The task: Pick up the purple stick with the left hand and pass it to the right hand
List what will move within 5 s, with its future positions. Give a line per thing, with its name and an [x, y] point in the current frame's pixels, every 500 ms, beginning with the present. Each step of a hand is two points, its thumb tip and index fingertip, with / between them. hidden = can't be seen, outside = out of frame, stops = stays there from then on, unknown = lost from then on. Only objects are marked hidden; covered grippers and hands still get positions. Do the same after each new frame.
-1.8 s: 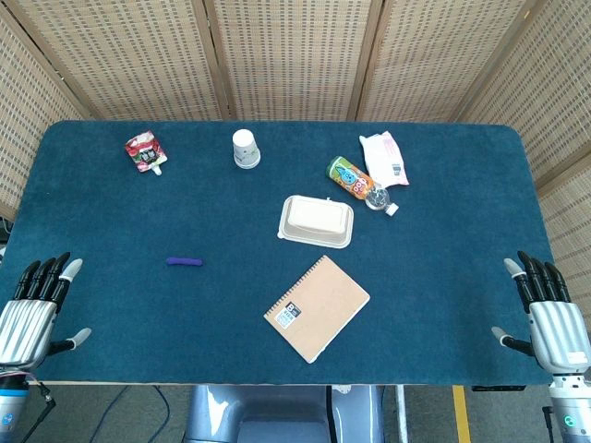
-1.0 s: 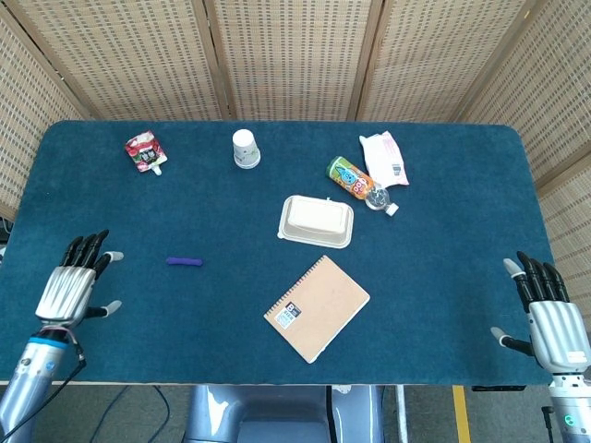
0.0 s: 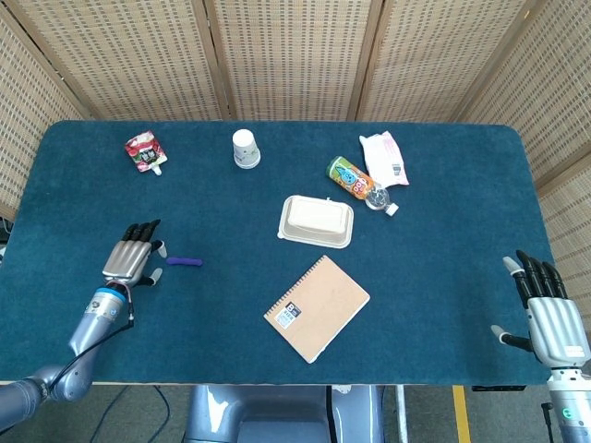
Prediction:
purple stick: [185, 261] [185, 261] [185, 261] [185, 262] [184, 263] [184, 263] [183, 262] [184, 261] [217, 264] [261, 266] [306, 265]
left hand: [161, 269]/[164, 256] [169, 266]/[173, 255] [170, 266]/[173, 255] [171, 266]/[174, 257] [172, 267]/[173, 259] [171, 267]/[173, 259] [170, 266]/[172, 259] [171, 264]/[173, 258] [205, 264]/[211, 258] [251, 263]/[259, 259] [296, 262]/[304, 259]
right hand: [493, 327]/[505, 258] [495, 326]/[507, 258] [495, 326]/[507, 258] [495, 326]/[506, 258] [495, 327]/[506, 258] [495, 327]/[506, 258] [495, 327]/[506, 258] [494, 327]/[505, 258] [488, 319]/[497, 253] [473, 307]/[477, 247] [425, 295]/[419, 251]

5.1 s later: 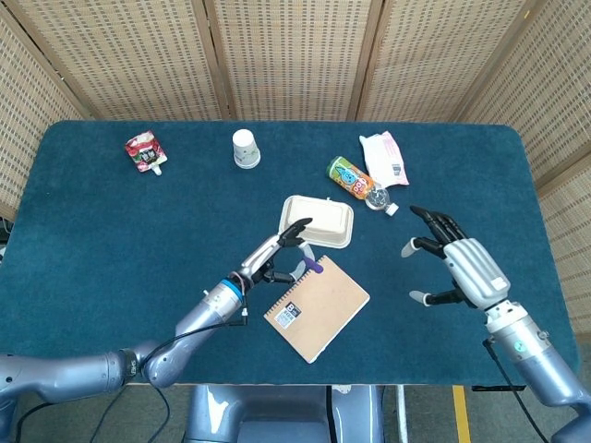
purple stick: [313, 265] [329, 270] [336, 271] [336, 273] [336, 273] [335, 274] [334, 275] [336, 274] [340, 271] stops
left hand: [304, 262]/[312, 259] [320, 268]/[328, 264] [327, 269]/[335, 265] [327, 271]/[334, 267] [327, 271]/[334, 267] [327, 271]/[334, 267] [327, 272]/[333, 268] [326, 272]/[333, 268] [326, 272]/[334, 268] [324, 271]/[333, 266] [321, 269]/[332, 265]
right hand: [411, 293]/[404, 255] [376, 288]/[369, 259] [352, 290]/[346, 266] [347, 282]/[343, 267] [345, 283]/[342, 269] [339, 284]/[336, 271] [337, 284]/[335, 273] [340, 282]/[339, 273] [350, 278]/[348, 269] [352, 277]/[352, 269] [353, 276]/[353, 268]

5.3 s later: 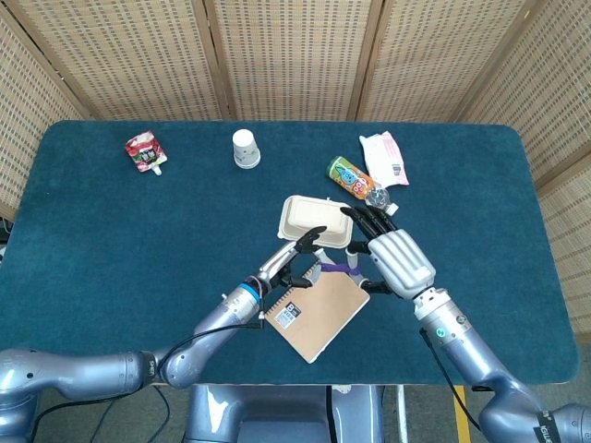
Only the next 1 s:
purple stick: [341, 269] [361, 250] [404, 238]
left hand: [319, 267]/[331, 264] [279, 241]/[288, 239] [193, 202]/[202, 202]
right hand: [353, 275]/[353, 268] [378, 257]/[380, 250] [417, 246]/[419, 240]

